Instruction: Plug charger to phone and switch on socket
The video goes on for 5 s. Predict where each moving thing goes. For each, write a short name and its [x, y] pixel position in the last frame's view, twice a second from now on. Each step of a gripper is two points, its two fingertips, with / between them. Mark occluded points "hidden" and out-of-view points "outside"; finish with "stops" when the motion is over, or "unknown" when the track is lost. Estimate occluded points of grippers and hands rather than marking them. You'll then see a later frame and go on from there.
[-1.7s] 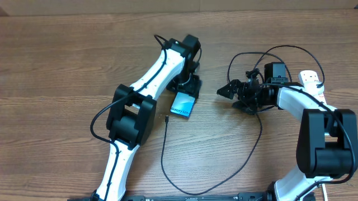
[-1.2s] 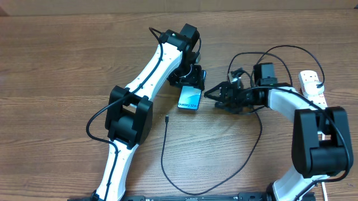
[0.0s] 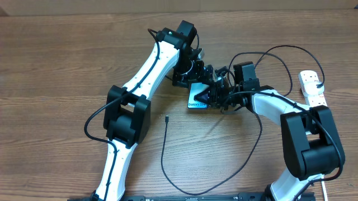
Galaxy S24+ phone: [200, 88] [198, 78] [197, 65] [199, 58] [199, 56] [189, 74] [173, 88] [157, 91] stops
robot's left gripper: [191, 87]/[213, 84] [199, 79]/[213, 74] [207, 61]/[208, 56] [209, 51]/[210, 50] [210, 49]/[210, 49] [198, 72]/[198, 72] [178, 85]/[178, 85] [157, 85]/[158, 85] [156, 87]/[156, 87] [157, 84]/[157, 84] [157, 87]/[157, 87]
robot's right gripper: [196, 98]/[196, 98] [194, 90]/[194, 90] [193, 78]/[193, 78] [194, 70]/[194, 70] [193, 67]/[195, 73] [193, 75]/[197, 84] [194, 91]/[203, 102] [183, 103]/[201, 109] [203, 114]/[203, 114] [207, 111]/[207, 111] [186, 113]/[186, 113]

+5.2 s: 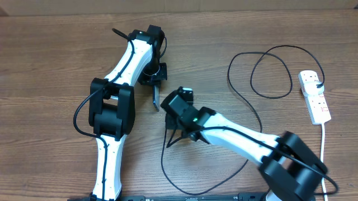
black charger cable plug: [167, 119] [167, 119] [174, 119] [181, 119] [189, 118] [203, 112] [209, 109] stops
robot's right gripper: [175, 115]/[175, 115] [172, 115]/[174, 115] [168, 117]/[174, 117] [167, 118]/[167, 118] [195, 110]/[195, 110] [208, 102]/[208, 102] [204, 106]/[211, 105] [200, 108]/[216, 107] [205, 111]/[215, 112] [208, 113]/[215, 114] [212, 112]/[212, 112]

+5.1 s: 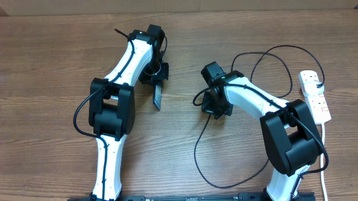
Galaxy S24+ phone: [158, 93] [166, 91] [162, 83] [154, 70] [152, 67] [153, 65] [153, 64] [153, 60] [156, 53] [162, 45] [167, 39]
black charger cable plug: [211, 110] [196, 111] [177, 110] [167, 104] [164, 98] [180, 98] [201, 99] [197, 96] [190, 96] [185, 96] [182, 91]
robot's left gripper: [160, 86]/[160, 86] [172, 86]/[172, 86] [173, 81]/[173, 81] [162, 61]/[162, 61] [162, 59]/[162, 59] [162, 58]/[162, 58] [164, 57]/[164, 57] [160, 47]/[160, 47] [169, 50]/[169, 50] [170, 34]/[170, 34] [175, 30]/[175, 30]
robot's right gripper: [212, 113]/[212, 113] [200, 111]/[200, 111] [177, 114]/[177, 114] [168, 109]/[168, 109] [164, 100]/[164, 100] [178, 98]/[178, 98] [202, 103]/[202, 103] [201, 98]/[201, 98] [185, 99]/[185, 99] [185, 102]/[185, 102] [184, 92]/[184, 92]

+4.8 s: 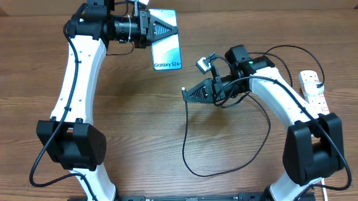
Galaxy S24+ phone: [165, 40] [169, 39] [171, 37] [170, 36] [168, 36] [168, 36] [169, 36] [170, 36] [170, 34] [168, 33] [165, 31]
black charger cable plug: [185, 93] [179, 87] [176, 83] [176, 79] [175, 75] [175, 73] [175, 72] [175, 72] [175, 71] [173, 69] [171, 68]
robot's left gripper: [174, 31]/[174, 31] [178, 30]/[178, 30] [180, 29]/[180, 29] [178, 27]/[178, 27] [178, 27]/[178, 27] [178, 27]/[178, 27] [178, 27]/[178, 27] [180, 27]/[180, 27] [180, 26]/[180, 26] [180, 25]/[180, 25] [177, 24]/[177, 24]
robot's right gripper: [185, 98]/[185, 98] [181, 89]/[181, 89] [177, 89]/[177, 89] [177, 85]/[177, 85] [176, 79]/[176, 79] [176, 79]/[176, 79] [176, 79]/[176, 79] [175, 78]/[175, 78] [177, 76]/[177, 76] [176, 74]/[176, 74] [173, 70]/[173, 70]

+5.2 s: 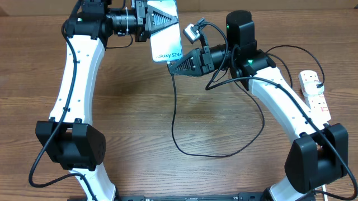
Galaxy S24+ phone: [164, 30] [163, 29] [161, 32] [168, 39] [173, 42] stops
black charger cable plug: [170, 67] [168, 67] [165, 68] [170, 74] [175, 78] stops
robot's left gripper: [175, 23]/[175, 23] [175, 23]/[175, 23] [173, 28]/[173, 28] [173, 31]/[173, 31] [184, 37]/[184, 37] stops
robot's right gripper: [171, 69]/[171, 69] [169, 68]/[169, 68] [167, 69]/[167, 69] [165, 63]/[166, 64] [170, 47]/[174, 50] [208, 41]/[205, 47] [211, 41]/[207, 47] [211, 42]/[207, 47] [211, 41]/[207, 47] [211, 41]/[208, 44] [232, 63]/[233, 64]

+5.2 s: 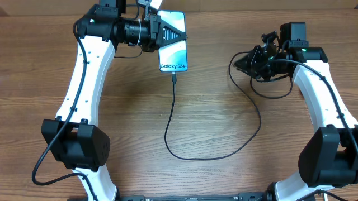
robot's right gripper: [236, 66]/[237, 66] [208, 82]/[209, 85] [188, 90]/[184, 86] [180, 78]/[180, 78] [181, 77]/[182, 79] [211, 72]/[214, 70] [184, 81]/[186, 79] [178, 81]/[178, 79] [171, 80]/[171, 80] stops

